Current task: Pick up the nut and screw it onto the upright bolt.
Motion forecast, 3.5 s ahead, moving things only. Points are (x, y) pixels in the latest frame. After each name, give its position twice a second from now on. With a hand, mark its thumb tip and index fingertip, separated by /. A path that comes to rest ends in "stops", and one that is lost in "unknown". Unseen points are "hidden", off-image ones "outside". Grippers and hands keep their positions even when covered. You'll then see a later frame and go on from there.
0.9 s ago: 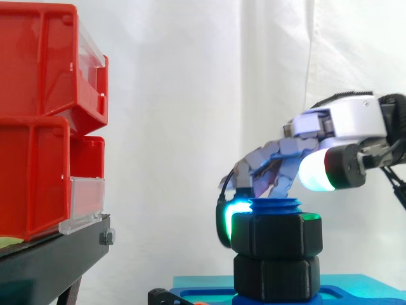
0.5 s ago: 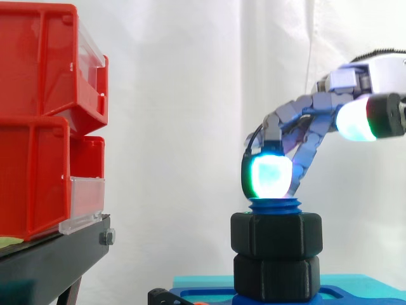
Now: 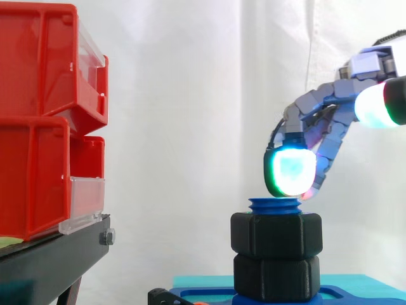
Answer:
robot hand with glowing fingertips: (358, 107)/(292, 191) (370, 64)/(301, 163) (366, 66)/(291, 156) (361, 67)/(281, 150) (358, 69)/(272, 144) stops

